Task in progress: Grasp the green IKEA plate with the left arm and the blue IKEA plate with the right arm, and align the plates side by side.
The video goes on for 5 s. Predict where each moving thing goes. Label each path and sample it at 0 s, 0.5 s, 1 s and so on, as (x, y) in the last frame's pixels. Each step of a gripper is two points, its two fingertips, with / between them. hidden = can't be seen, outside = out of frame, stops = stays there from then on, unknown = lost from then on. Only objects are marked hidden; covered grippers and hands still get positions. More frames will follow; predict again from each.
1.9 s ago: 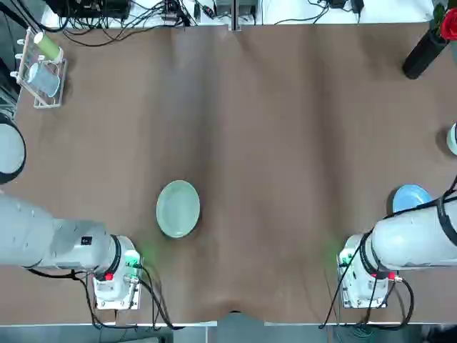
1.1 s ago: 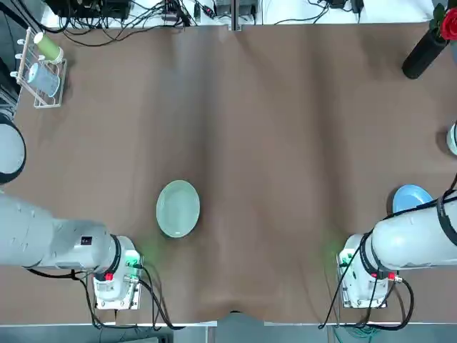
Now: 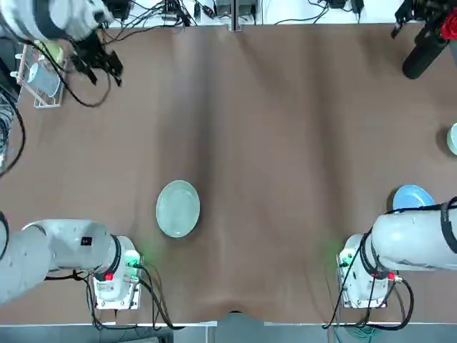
green plate: (178, 209) (178, 209) (178, 209) (178, 209) (178, 209) (178, 209) (178, 209) (181, 209) (185, 207) (192, 202) (196, 194)
blue plate: (414, 209) (414, 209) (414, 209) (414, 209) (414, 209) (413, 207) (409, 202) (402, 196) (394, 188) (384, 178) (373, 169)
left gripper: (95, 84)/(119, 86) (129, 118)/(152, 122) (152, 155)/(174, 159) (165, 184)/(186, 189) (170, 198)/(190, 203) (173, 204)/(193, 209) (175, 204)/(195, 209) (178, 198)/(198, 202) (182, 192)/(201, 195) (186, 184)/(205, 186) (188, 176)/(208, 177)
right gripper: (393, 36)/(416, 42) (397, 81)/(416, 94) (407, 124)/(421, 138) (410, 163)/(419, 177) (407, 180)/(415, 193) (403, 185)/(410, 198) (399, 181)/(404, 194) (393, 174)/(397, 188) (386, 165)/(388, 180) (377, 155)/(378, 169) (365, 145)/(366, 160)

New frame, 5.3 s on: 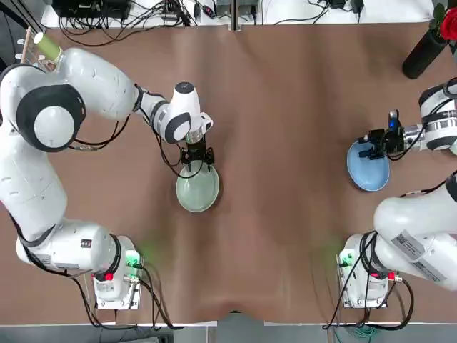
green plate: (198, 186) (199, 178) (200, 170) (204, 160) (208, 150) (213, 145) (219, 141) (226, 136) (230, 132) (230, 128) (228, 126)
blue plate: (368, 166) (363, 161) (354, 152) (346, 145) (341, 142) (336, 138) (330, 134) (323, 130) (318, 127) (316, 125) (312, 123)
left gripper: (190, 170)/(209, 171) (191, 164)/(210, 164) (193, 156)/(211, 156) (196, 145)/(215, 143) (201, 137)/(219, 135) (207, 133)/(226, 131) (215, 130)/(234, 129) (223, 128)/(241, 126) (227, 122)/(245, 120) (227, 114)/(245, 112) (227, 109)/(245, 107)
right gripper: (358, 141)/(359, 155) (348, 134)/(348, 148) (336, 126)/(337, 140) (326, 121)/(328, 135) (322, 117)/(323, 131) (317, 114)/(318, 127) (311, 110)/(312, 124) (304, 105)/(305, 119) (299, 102)/(300, 116) (297, 101)/(298, 115) (294, 99)/(294, 112)

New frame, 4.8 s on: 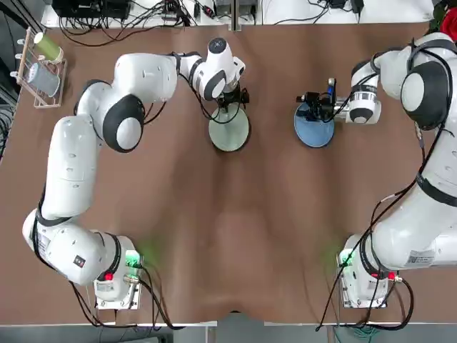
green plate: (228, 127) (228, 124) (228, 124) (228, 121) (228, 118) (228, 115) (228, 113) (228, 113) stops
blue plate: (314, 124) (308, 121) (301, 118) (297, 116) (294, 114) (291, 112) (289, 110) (287, 109) (286, 108) (283, 106) (280, 104)
left gripper: (227, 111)/(245, 109) (226, 106)/(244, 104) (227, 107)/(245, 104) (227, 104)/(245, 101) (228, 101)/(245, 98) (228, 98)/(246, 94) (229, 97)/(246, 93) (229, 97)/(246, 93) (230, 97)/(247, 92) (233, 97)/(249, 93) (235, 98)/(252, 94)
right gripper: (296, 99)/(297, 113) (290, 98)/(291, 111) (282, 95)/(283, 109) (279, 92)/(280, 106) (276, 90)/(277, 103) (273, 87)/(274, 100) (270, 85)/(272, 99) (269, 83)/(271, 97) (267, 84)/(270, 98) (263, 85)/(266, 98) (260, 85)/(263, 98)

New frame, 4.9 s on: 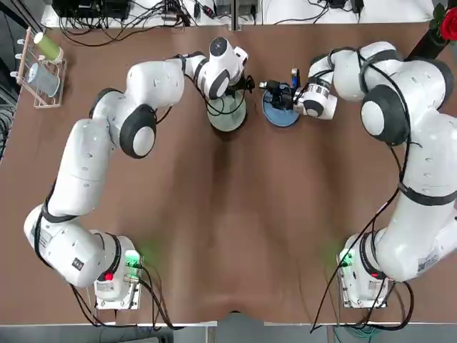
left gripper: (235, 98)/(251, 94) (236, 98)/(252, 94) (237, 99)/(253, 95) (237, 99)/(253, 94) (237, 97)/(253, 93) (236, 96)/(253, 91) (236, 94)/(253, 90) (236, 95)/(253, 91) (236, 96)/(253, 92) (234, 95)/(252, 91) (225, 86)/(244, 83)

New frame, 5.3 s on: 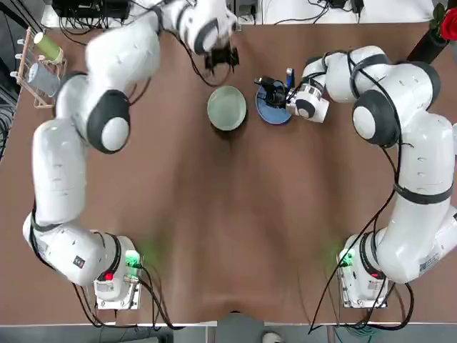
blue plate: (274, 102) (267, 99) stops
left gripper: (213, 75)/(233, 72) (181, 32)/(204, 31) (163, 21)/(187, 19) outside outside outside outside outside outside outside outside
right gripper: (255, 81)/(258, 95) (247, 86)/(251, 100) (247, 86)/(251, 100) (246, 86)/(250, 100) (252, 76)/(256, 89) (257, 66)/(262, 77) (266, 56)/(271, 64) (279, 48)/(283, 50) (291, 39)/(294, 35) (328, 34)/(334, 28) (351, 34)/(368, 31)

